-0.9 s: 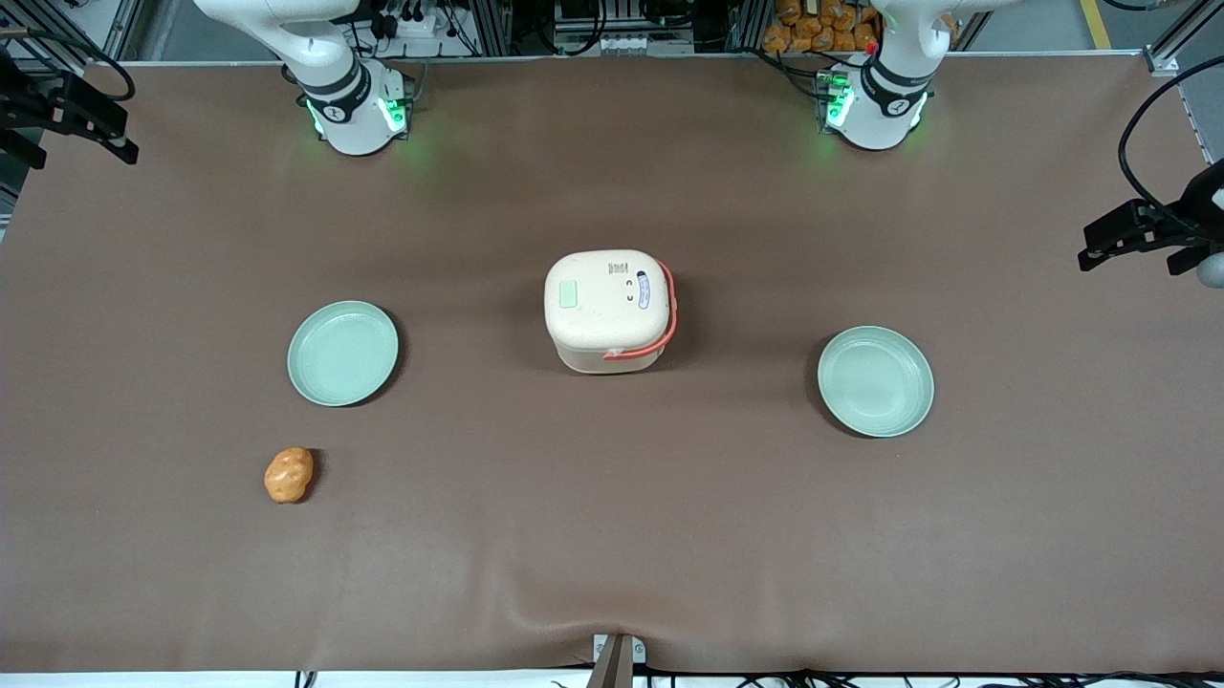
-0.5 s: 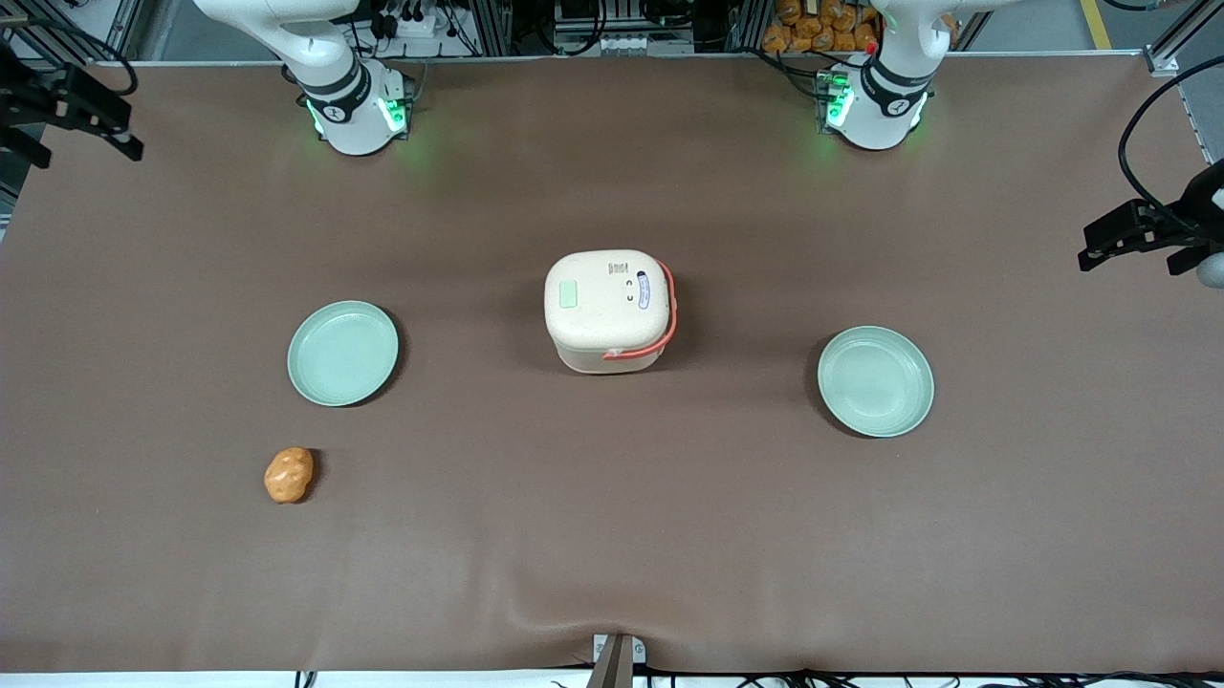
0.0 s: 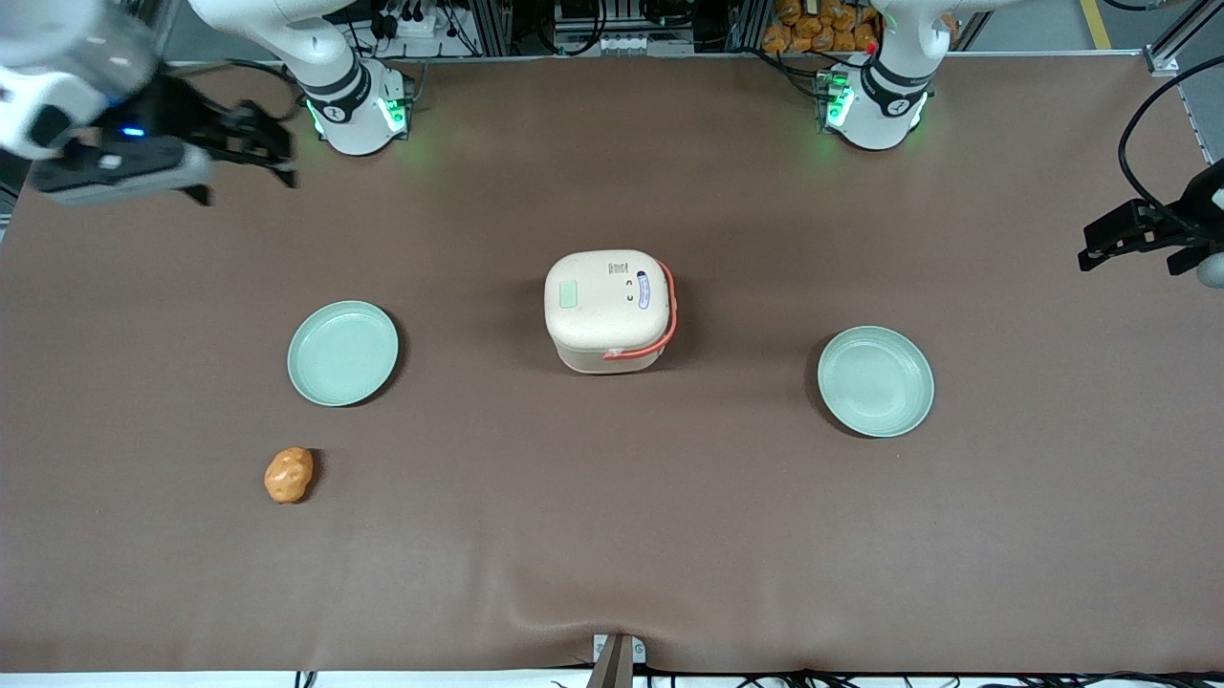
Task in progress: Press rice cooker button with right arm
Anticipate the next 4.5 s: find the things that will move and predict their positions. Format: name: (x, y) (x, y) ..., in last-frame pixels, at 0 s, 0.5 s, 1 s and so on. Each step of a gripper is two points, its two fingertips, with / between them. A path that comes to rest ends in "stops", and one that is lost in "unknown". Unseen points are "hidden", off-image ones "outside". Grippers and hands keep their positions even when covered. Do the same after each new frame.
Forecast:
gripper: (210, 198)/(288, 181) (407, 225)/(479, 220) (516, 258)/(538, 256) (570, 275)/(571, 275) (571, 298)/(571, 298) (569, 301)/(569, 301) (570, 302)/(570, 302) (508, 276)/(555, 281) (284, 254)/(365, 260) (38, 216)/(127, 214)

